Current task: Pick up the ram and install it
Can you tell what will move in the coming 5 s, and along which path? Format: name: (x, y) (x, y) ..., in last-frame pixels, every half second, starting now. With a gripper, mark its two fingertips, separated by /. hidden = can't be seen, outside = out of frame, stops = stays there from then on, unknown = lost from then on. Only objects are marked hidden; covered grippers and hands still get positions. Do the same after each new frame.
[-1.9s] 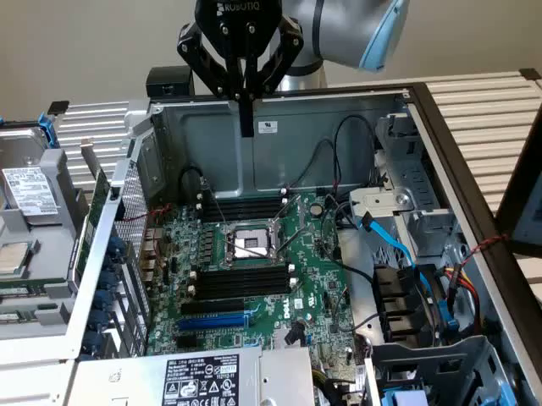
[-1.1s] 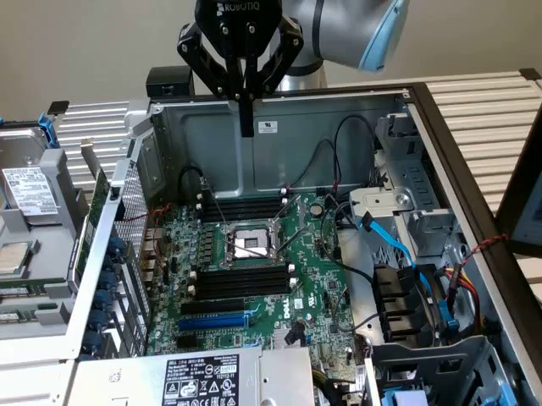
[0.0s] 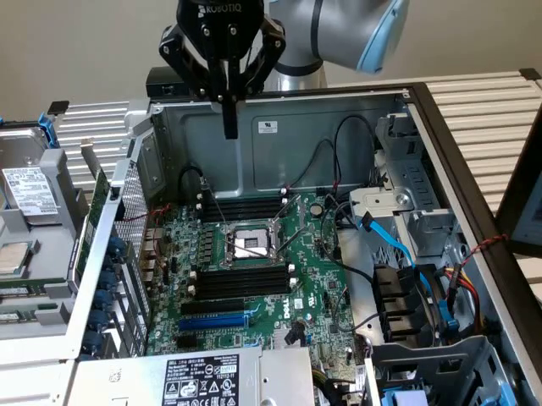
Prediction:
black Robotiq gripper: (228, 139)/(235, 139) (208, 141)/(215, 140) (188, 143)/(195, 142) (168, 144)/(175, 144) (148, 146)/(154, 145) (127, 148)/(134, 147) (107, 149)/(114, 148) (86, 151)/(93, 151) (66, 153)/(73, 153) (45, 155)/(52, 155) (25, 156)/(32, 156)

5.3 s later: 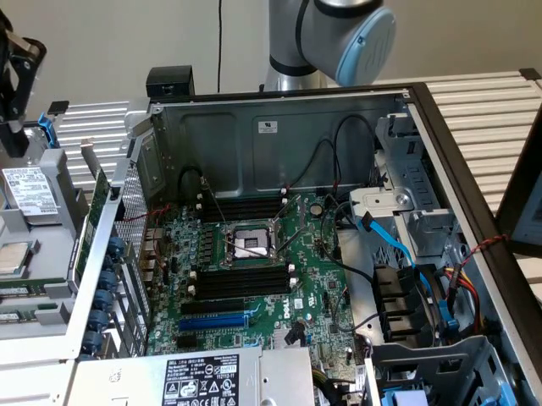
black Robotiq gripper: (13, 157)/(20, 156) (2, 158)/(8, 157) outside outside outside outside outside outside outside outside outside

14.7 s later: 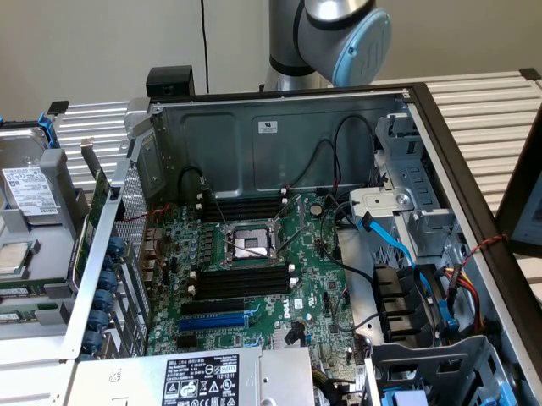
black Robotiq gripper: outside outside outside (0, 247)/(4, 244) (1, 253)/(7, 251) (4, 261)/(9, 258) (7, 270)/(12, 266) (10, 282)/(14, 272) (13, 294)/(17, 278) (16, 306)/(20, 284) (19, 314)/(23, 289)

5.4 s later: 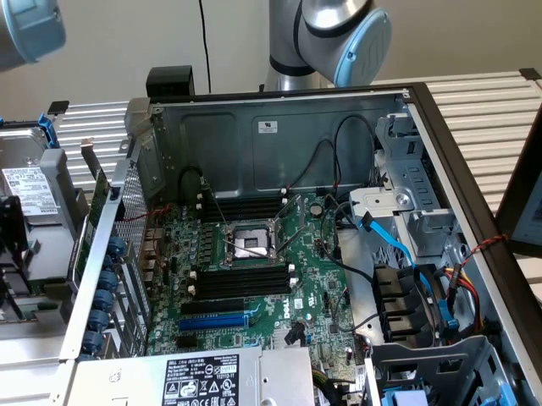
green RAM stick: (10, 316) (10, 316) (10, 316) (10, 316) (10, 316) (10, 313) (9, 306) (6, 294) (5, 280) (3, 266) (2, 251)
black Robotiq gripper: (21, 318)/(25, 293) (22, 320)/(26, 295) (24, 321)/(28, 297) (25, 321)/(29, 298) (25, 322)/(30, 299) (25, 315)/(28, 303) (22, 306)/(24, 300) (16, 294)/(17, 288) outside outside outside

